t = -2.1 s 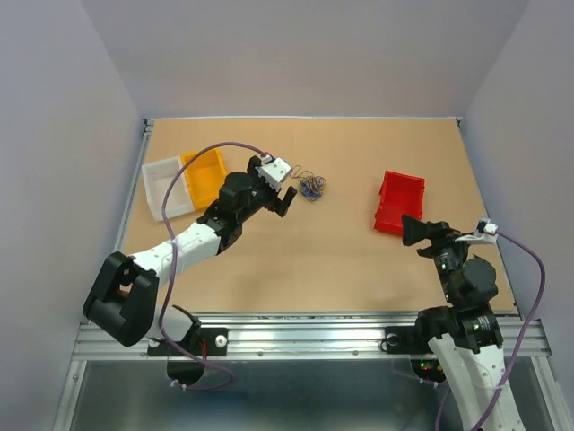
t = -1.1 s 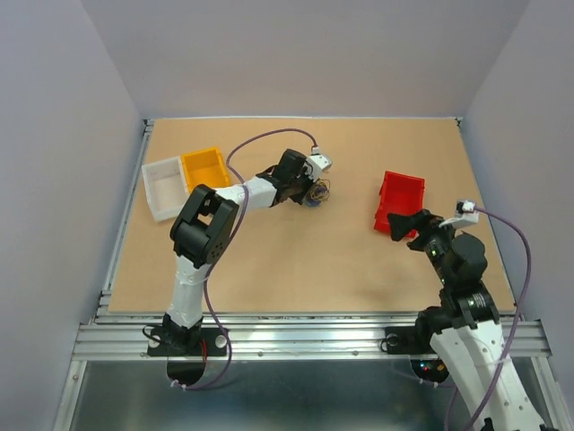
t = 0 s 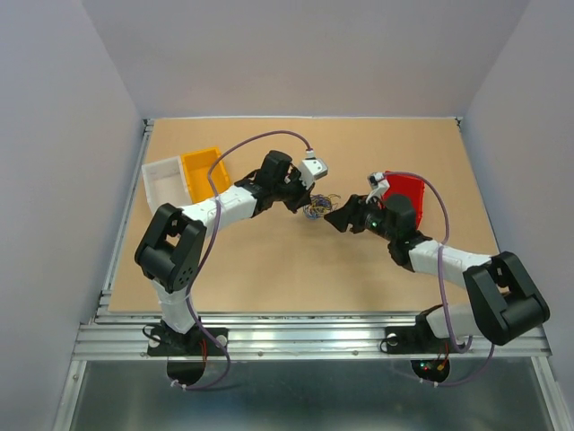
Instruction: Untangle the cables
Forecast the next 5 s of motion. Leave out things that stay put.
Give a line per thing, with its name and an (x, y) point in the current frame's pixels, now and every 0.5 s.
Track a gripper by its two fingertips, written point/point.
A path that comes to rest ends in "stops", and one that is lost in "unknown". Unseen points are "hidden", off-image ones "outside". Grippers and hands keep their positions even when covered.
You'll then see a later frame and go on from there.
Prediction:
tangled cable bundle: (318, 207) (317, 195) (315, 183) (316, 189) (316, 215) (307, 213) (306, 211) (310, 207) (316, 213) (322, 218) (321, 216)
dark purple cable: (318, 207) (317, 195) (315, 183) (316, 189) (316, 215) (307, 213) (306, 211) (310, 207) (316, 213) (322, 218) (321, 216)
thin yellow cable: (318, 207) (316, 194) (314, 182) (314, 188) (316, 215) (308, 212) (307, 210) (310, 206) (315, 211) (321, 216) (321, 216)
robot's left gripper: (311, 202)/(311, 202) (310, 203)/(310, 203) (291, 178)/(291, 178) (278, 166)/(278, 166) (305, 195)/(305, 195) (305, 193)/(305, 193) (301, 189)/(301, 189) (283, 174)/(299, 189) (293, 183)/(305, 202) (313, 210)/(319, 223) (305, 197)/(314, 213)
robot's right gripper: (324, 216)/(335, 214) (324, 205)/(325, 205) (357, 197)/(357, 197) (361, 193)/(368, 196) (328, 204)/(344, 201) (306, 219)/(319, 212) (310, 210)/(310, 210) (320, 200)/(320, 200) (326, 209)/(326, 209) stops

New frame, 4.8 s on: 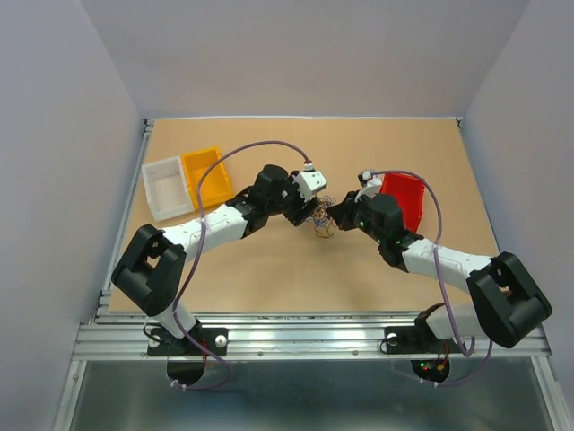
tangled cable bundle: (321, 215) (321, 216) (313, 198) (285, 175) (302, 194) (312, 206) (303, 186) (294, 167) (282, 151) (261, 159) (280, 199)
dark purple cable: (321, 215) (321, 216) (313, 198) (285, 175) (302, 194) (312, 206) (303, 186) (294, 167) (282, 151) (261, 159) (280, 199)
thin yellow cable: (321, 215) (321, 216) (309, 196) (281, 173) (300, 192) (312, 206) (302, 185) (293, 163) (277, 145) (258, 147) (281, 188)
robot's left gripper: (304, 196)/(314, 212) (312, 210)/(313, 213) (286, 186)/(286, 186) (269, 168)/(269, 168) (302, 192)/(302, 192) (310, 200)/(310, 200) (311, 198)/(311, 198) (283, 137)/(283, 137) (253, 128)/(253, 128) (218, 104)/(218, 104) (293, 167)/(293, 167)
robot's right gripper: (326, 209)/(326, 209) (322, 209)/(322, 209) (346, 203)/(346, 203) (390, 199)/(399, 204) (337, 207)/(359, 205) (302, 220)/(318, 211) (311, 205)/(314, 204) (304, 172)/(305, 172) (322, 173)/(326, 174) (351, 195)/(362, 198) (316, 205)/(337, 198)

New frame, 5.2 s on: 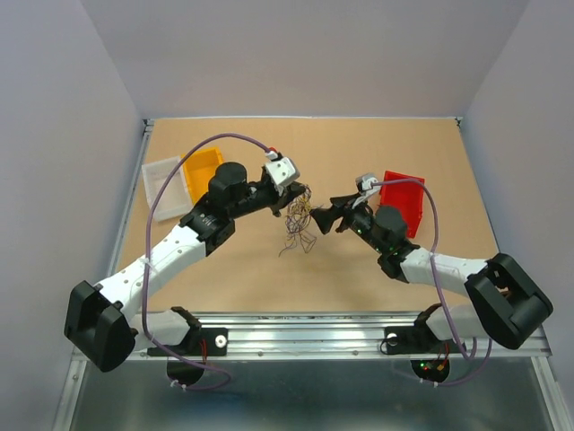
tangled cable bundle: (299, 219) (305, 223) (320, 217) (324, 219) (320, 210) (284, 165) (266, 172) (303, 208) (307, 213) (305, 215) (306, 209)
dark purple cable: (299, 219) (305, 223) (320, 217) (324, 219) (320, 210) (284, 165) (266, 172) (303, 208) (307, 213) (306, 214) (309, 207)
thin yellow cable: (300, 211) (308, 215) (322, 209) (323, 211) (316, 199) (273, 157) (264, 160) (304, 196) (310, 203) (311, 204) (312, 199)
robot's left gripper: (306, 188)/(306, 188) (311, 190)/(315, 198) (307, 182)/(320, 206) (315, 195)/(323, 215) (311, 190)/(311, 190) (245, 145)/(245, 145) (256, 146)/(256, 146) (299, 183)/(299, 183) (306, 193)/(306, 193) (310, 199)/(310, 199) (312, 191)/(312, 191)
robot's right gripper: (310, 208)/(329, 198) (311, 211)/(311, 211) (325, 204)/(325, 204) (325, 207)/(325, 207) (341, 201)/(341, 201) (405, 203)/(409, 206) (382, 203)/(407, 212) (316, 224)/(337, 212) (320, 203)/(326, 201) (300, 206)/(318, 196) (310, 186)/(326, 185)

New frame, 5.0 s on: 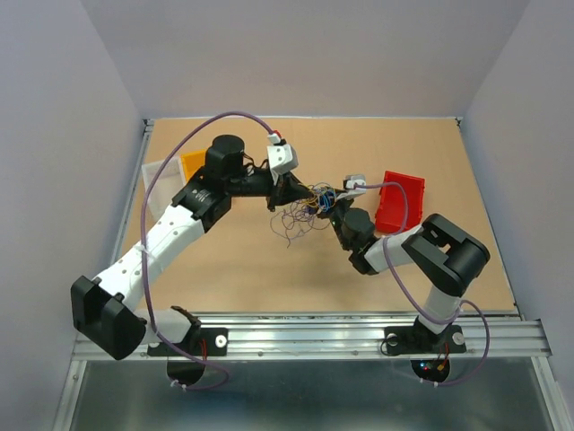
tangled cable bundle: (306, 209) (253, 147) (250, 172) (267, 198) (272, 202) (287, 206) (308, 205) (291, 181) (286, 181) stops
dark purple cable: (309, 207) (303, 170) (321, 181) (334, 195) (338, 189) (353, 167) (387, 112) (414, 79) (412, 122) (375, 144) (350, 146)
thin yellow cable: (312, 199) (258, 140) (256, 168) (274, 195) hidden hidden (338, 151) (338, 163) (391, 252) (341, 215) (336, 231)
robot's left gripper: (312, 194)/(312, 194) (247, 90)/(247, 90) (243, 110)/(248, 112) (272, 146)/(293, 162) (315, 182)/(325, 210) (322, 183)/(334, 205) (317, 170)/(326, 180) (281, 176)/(292, 180) (281, 160)/(299, 171) (299, 176)/(309, 196) (310, 181)/(317, 204)
robot's right gripper: (309, 187)/(325, 186) (330, 186)/(339, 188) (355, 190)/(355, 190) (363, 191)/(363, 191) (341, 180)/(341, 180) (328, 148)/(328, 148) (392, 65)/(392, 65) (424, 17)/(424, 17) (411, 61)/(411, 61) (372, 93)/(372, 93) (337, 99)/(337, 99)

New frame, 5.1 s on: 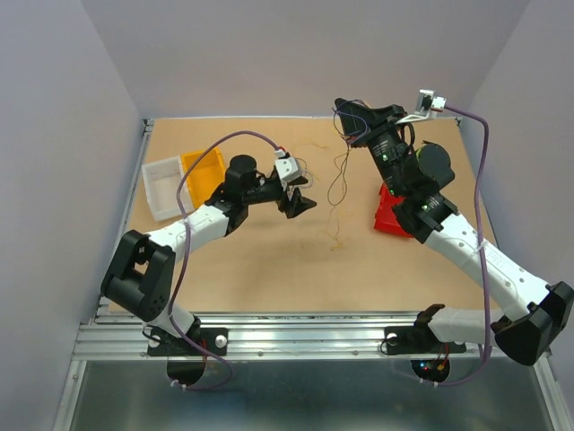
dark purple cable: (345, 146) (342, 144) (342, 142) (354, 168) (370, 196) (383, 226) (365, 236) (350, 233) (349, 230) (351, 228) (355, 226)
thin yellow cable: (335, 234) (322, 207) (322, 210) (291, 182) (254, 154) (209, 135) (194, 152) (169, 178) (165, 175) (166, 172) (163, 163)
robot's left gripper: (308, 182)/(317, 203) (314, 186)/(320, 207) (321, 188)/(323, 193) (306, 176)/(306, 176) (238, 144)/(238, 144) (202, 135)/(202, 135) (180, 130)/(180, 130) (149, 154)/(149, 154) (149, 170)/(149, 170) (144, 158)/(144, 158) (138, 148)/(138, 148)
robot's right gripper: (336, 98)/(336, 98) (337, 98)/(337, 98) (337, 96)/(337, 96) (372, 160)/(372, 160) (409, 191)/(409, 191) (412, 202)/(412, 202) (368, 210)/(368, 210) (348, 209)/(348, 209) (350, 204)/(350, 204) stops

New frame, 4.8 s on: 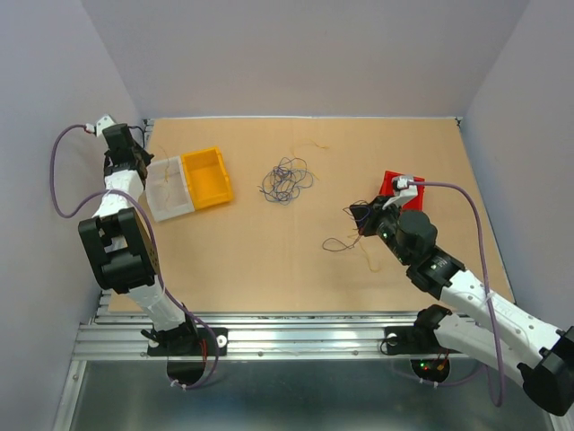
dark purple cable: (351, 228) (361, 223) (361, 224) (361, 224) (362, 223) (366, 224) (363, 224) (361, 224) stops
thin yellow cable: (164, 171) (162, 155) (161, 175) (164, 186) (167, 189) (169, 196) (168, 195) hidden hidden hidden hidden
robot's left gripper: (140, 158)/(140, 158) (139, 146)/(139, 146) (141, 171)/(141, 171) (147, 178)/(147, 178) (144, 172)/(144, 172) (152, 180)/(152, 180) (149, 179)/(152, 178) (141, 181)/(156, 178) (147, 161)/(164, 158) (154, 174)/(166, 172) (158, 175)/(158, 175)
robot's right gripper: (351, 205)/(351, 205) (362, 198)/(362, 198) (365, 198)/(365, 198) (364, 199)/(364, 199) (366, 198)/(366, 198) (368, 197)/(368, 197) (366, 199)/(366, 199) (365, 200)/(365, 200) (357, 204)/(357, 204) stops

